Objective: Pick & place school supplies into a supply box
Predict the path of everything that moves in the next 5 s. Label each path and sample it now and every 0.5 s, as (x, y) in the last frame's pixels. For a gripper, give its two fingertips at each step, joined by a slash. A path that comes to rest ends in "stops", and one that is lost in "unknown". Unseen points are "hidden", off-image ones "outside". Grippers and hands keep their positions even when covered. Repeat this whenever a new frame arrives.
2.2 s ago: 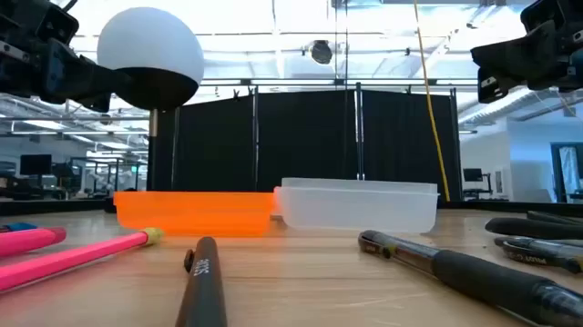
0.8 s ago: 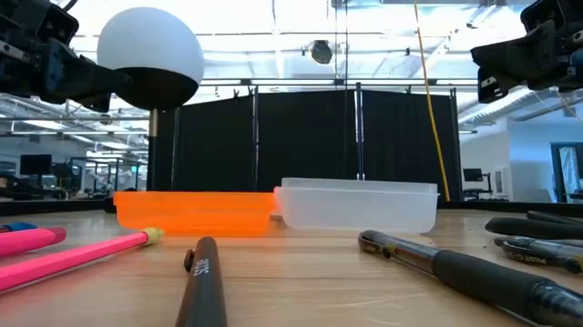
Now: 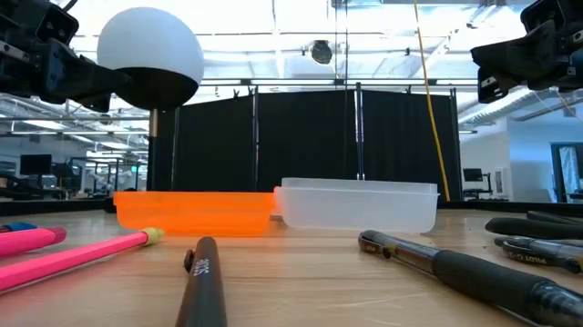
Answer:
robot's left gripper: (130, 79)/(127, 78) (130, 79)/(127, 78) (130, 79)/(127, 78) (130, 79)/(127, 78) (130, 79)/(127, 78) (130, 77)/(127, 75) (130, 76)/(127, 74) (132, 58)/(129, 56) (138, 59)/(136, 58) (140, 69)/(139, 68) (140, 71)/(138, 71)
robot's right gripper: (480, 65)/(480, 65) (480, 65)/(480, 65) (480, 65)/(480, 65) (480, 65)/(480, 65) (480, 65)/(480, 65) (480, 65)/(480, 65) (479, 53)/(479, 53) (468, 51)/(468, 51) (442, 20)/(442, 20) (459, 18)/(459, 18) (541, 87)/(541, 87)

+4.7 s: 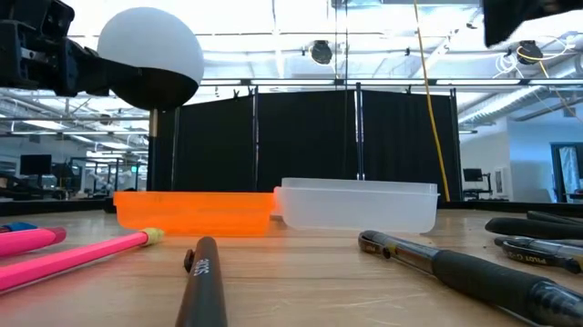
black scissors: (554, 228) (554, 228) (554, 228) (554, 228) (552, 229) (553, 232) (542, 201) (476, 111) (375, 124) (342, 161) hidden
robot's right gripper: (505, 38)/(505, 38) (539, 115)/(542, 115) (529, 150)/(570, 154) (548, 190)/(580, 191) (536, 233)/(565, 235) outside (548, 215)/(556, 217) (414, 104)/(420, 109) (333, 128)/(337, 131) (320, 170)/(325, 172) (320, 199)/(325, 201)

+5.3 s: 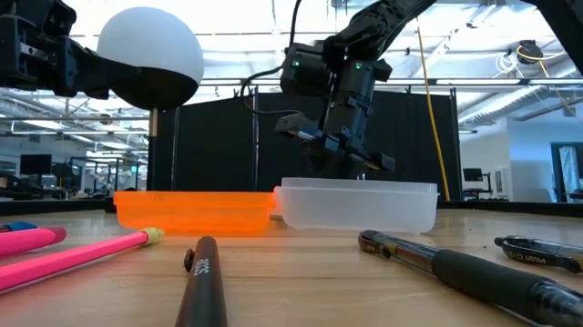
robot's left gripper: (140, 71)/(138, 70) (140, 71)/(138, 70) (140, 71)/(138, 70) (140, 72)/(138, 71) (140, 72)/(138, 71) (140, 72)/(138, 71) (140, 72)/(138, 71) (140, 72)/(138, 71) (140, 67)/(138, 64) (144, 52)/(143, 49) (131, 83)/(129, 80)
robot's right gripper: (323, 207)/(328, 208) (321, 192)/(335, 197) (338, 74)/(338, 75) (387, 68)/(387, 68) (425, 82)/(425, 82) (442, 69)/(442, 69) (471, 27)/(471, 27) stops

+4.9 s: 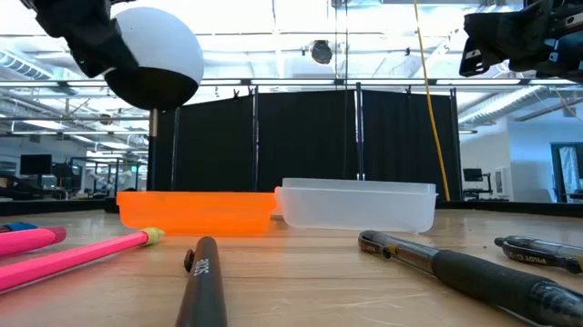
pencil with blue eraser cap: (9, 228) (9, 228) (9, 228) (9, 228) (9, 228) (9, 228) (9, 228) (11, 228) (40, 163) (124, 148) (220, 149)
clear supply box with orange lid: (276, 207) (276, 207) (276, 207) (276, 207) (276, 207) (276, 207) (276, 207) (276, 207) (289, 206) stops
robot's left gripper: (139, 72)/(137, 69) (63, 139)/(64, 137) outside (72, 161)/(77, 159) (28, 168)/(54, 157) outside/(15, 222) outside/(22, 258) (7, 259)/(14, 259) (94, 174)/(98, 172) (240, 54)/(243, 51) (358, 107)/(361, 105)
robot's right gripper: (470, 30)/(470, 30) (471, 18)/(471, 18) (471, 26)/(471, 26) (474, 53)/(474, 53) stops

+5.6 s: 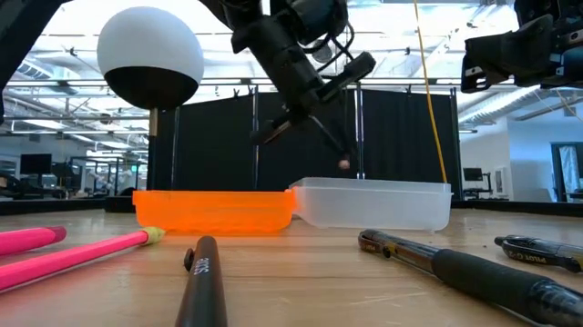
pencil with blue eraser cap: (335, 151) (332, 161) (329, 171) hidden hidden hidden hidden hidden hidden hidden hidden
robot's left gripper: (349, 156)/(351, 154) (333, 172)/(335, 170) (330, 173)/(332, 172) (328, 193)/(332, 191) (331, 202)/(344, 196) (334, 170)/(355, 157) (257, 20)/(259, 18) outside (144, 45)/(144, 45) (152, 75)/(151, 74) (175, 38)/(174, 35)
robot's right gripper: (474, 57)/(474, 57) (474, 57)/(474, 57) (474, 57)/(474, 57) (474, 57)/(474, 57) (474, 58)/(474, 58) (474, 58)/(474, 58) (475, 62)/(475, 62) (474, 60)/(474, 60) (466, 69)/(466, 69) (462, 69)/(462, 69) (421, 45)/(421, 45)

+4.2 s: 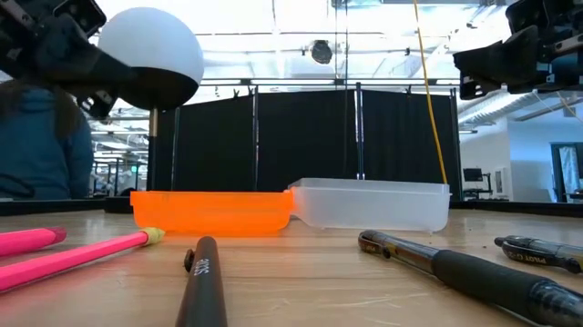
black Pilot G2 pen: (552, 253) (552, 253) (552, 253) (552, 253) (552, 253) (552, 253) (552, 253) (546, 252) (475, 182) (387, 95) (331, 127)
robot's left gripper: (135, 71)/(134, 71) (165, 73)/(163, 71) (173, 54)/(171, 53) (167, 52)/(164, 49) (165, 49)/(162, 46) (168, 49)/(165, 47) (168, 50)/(165, 48) (167, 56)/(164, 54) (164, 63)/(161, 60) stops
robot's right gripper: (462, 71)/(462, 71) (450, 68)/(450, 68) (415, 31)/(415, 31) outside outside outside outside outside outside (408, 61)/(413, 66) (334, 137)/(337, 139)

